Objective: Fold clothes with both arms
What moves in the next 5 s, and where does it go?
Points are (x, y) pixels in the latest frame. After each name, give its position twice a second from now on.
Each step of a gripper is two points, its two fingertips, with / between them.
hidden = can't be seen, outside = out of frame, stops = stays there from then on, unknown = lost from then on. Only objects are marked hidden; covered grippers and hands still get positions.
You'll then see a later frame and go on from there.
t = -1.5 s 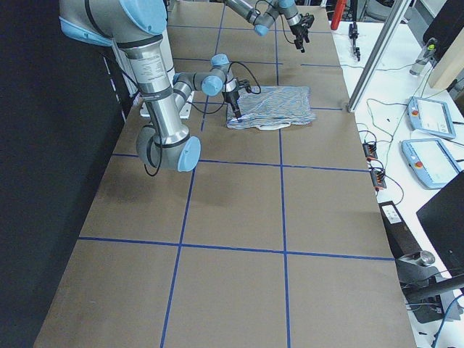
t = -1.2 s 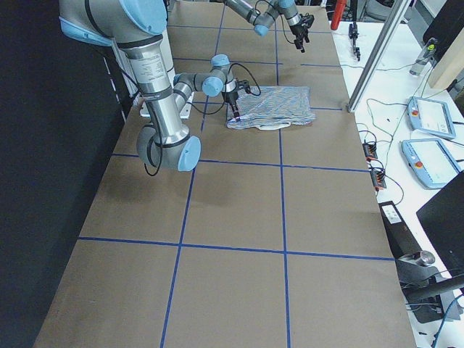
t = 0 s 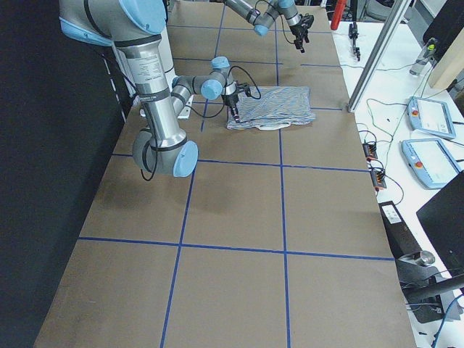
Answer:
robot's left gripper: (307, 45)/(303, 54) (307, 45)/(303, 54) (307, 46)/(302, 55) (306, 46)/(302, 55) (306, 46)/(301, 55) (305, 46)/(301, 55) (305, 46)/(301, 55) (305, 46)/(301, 55) (305, 46)/(300, 55) (304, 47)/(299, 56) (284, 58)/(281, 64)
robot's right gripper: (238, 125)/(238, 125) (237, 125)/(238, 129) (249, 111)/(251, 121) (269, 104)/(270, 112) (282, 107)/(283, 114) (283, 111)/(284, 116) (283, 115)/(283, 115) (283, 121)/(283, 121) (283, 124)/(283, 125) (284, 117)/(287, 127) (273, 120)/(276, 133)

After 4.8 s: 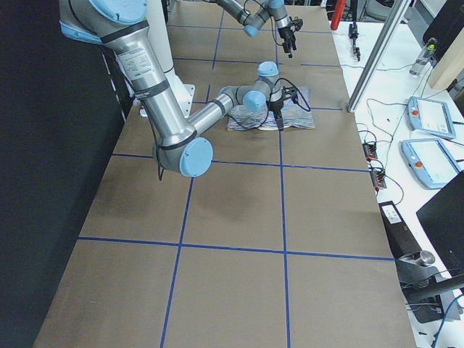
robot's left gripper: (296, 52)/(292, 59) (265, 68)/(263, 72) (243, 81)/(243, 83) (235, 88)/(238, 90) (233, 91)/(235, 92) (232, 90)/(233, 91) stops
robot's right gripper: (278, 118)/(282, 130) (267, 119)/(268, 133) (261, 116)/(259, 132) (260, 115)/(257, 132) (260, 115)/(257, 132) (259, 116)/(257, 132) (259, 116)/(256, 132) (256, 113)/(252, 129) (247, 105)/(242, 116) (239, 110)/(233, 119) (236, 112)/(230, 121)

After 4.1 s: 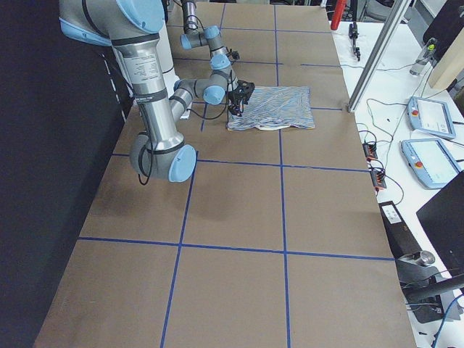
striped shirt: (270, 108) (270, 108) (270, 108) (270, 108) (270, 108) (270, 108) (269, 107) (269, 105) (262, 105) (254, 104) (251, 104)
robot's left gripper: (231, 91)/(231, 92) (231, 92)/(231, 92) (231, 91)/(231, 91) (231, 90)/(231, 90) (231, 90)/(231, 90) (231, 90)/(231, 90) (231, 90)/(231, 90) (229, 86)/(229, 86) (221, 68)/(221, 68) (217, 62)/(217, 62) (234, 66)/(234, 67)
robot's right gripper: (245, 106)/(239, 117) (237, 110)/(231, 120) (236, 113)/(231, 121) (237, 116)/(232, 124) (238, 118)/(233, 125) (238, 119)/(233, 125) (236, 121)/(236, 121) (236, 117)/(236, 117) (224, 98)/(223, 99) (222, 90)/(222, 90) (244, 95)/(244, 95)

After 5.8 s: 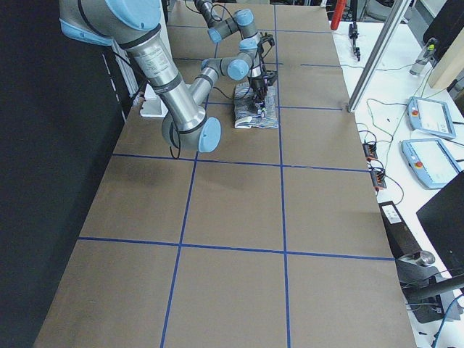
robot's left gripper: (264, 76)/(264, 76) (268, 80)/(268, 80) (270, 77)/(270, 80) (274, 63)/(273, 71) (275, 62)/(273, 70) (275, 62)/(273, 70) (274, 63)/(273, 70) (271, 69)/(270, 76) (261, 82)/(261, 90) (264, 86)/(264, 95) (279, 83)/(280, 92)
robot's right gripper: (263, 107)/(263, 107) (264, 110)/(263, 110) (264, 107)/(263, 111) (262, 96)/(258, 106) (254, 100)/(252, 110) (263, 108)/(262, 116) (290, 116)/(290, 124) (300, 113)/(301, 123) stops

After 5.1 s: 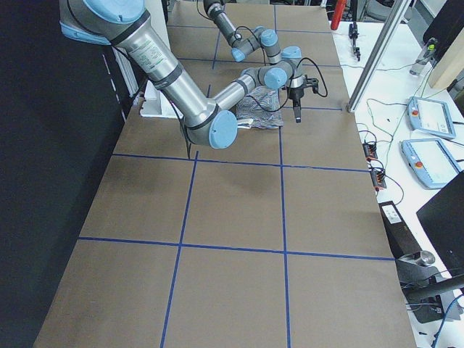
robot's left gripper: (282, 82)/(282, 91) (292, 74)/(291, 83) (290, 68)/(287, 76) (290, 67)/(287, 75) (290, 67)/(287, 75) (290, 67)/(287, 75) (290, 67)/(287, 75) (288, 65)/(285, 73) (280, 50)/(276, 58) (278, 17)/(272, 26) outside/(266, 4)
robot's right gripper: (298, 112)/(298, 123) (294, 111)/(295, 122) (278, 104)/(277, 115) (272, 111)/(271, 116) (272, 114)/(272, 117) (276, 116)/(276, 116) (280, 120)/(279, 120) (282, 113)/(282, 120) (285, 109)/(286, 122) (276, 128)/(281, 143) (265, 173)/(269, 192)

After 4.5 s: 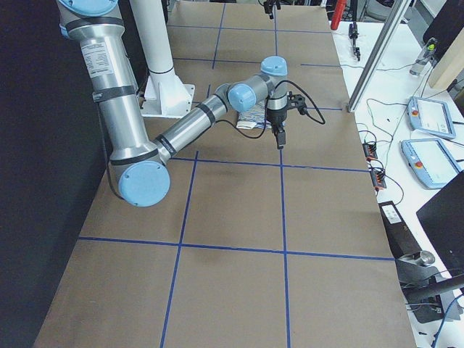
robot's left gripper: (278, 16)/(272, 24) outside/(265, 4) outside/(262, 2) outside/(260, 1) outside/(258, 1) outside outside outside outside outside outside
robot's right gripper: (276, 130)/(281, 145) (265, 175)/(268, 194) (256, 200)/(257, 222) (239, 221)/(239, 246) (234, 227)/(231, 253) stops

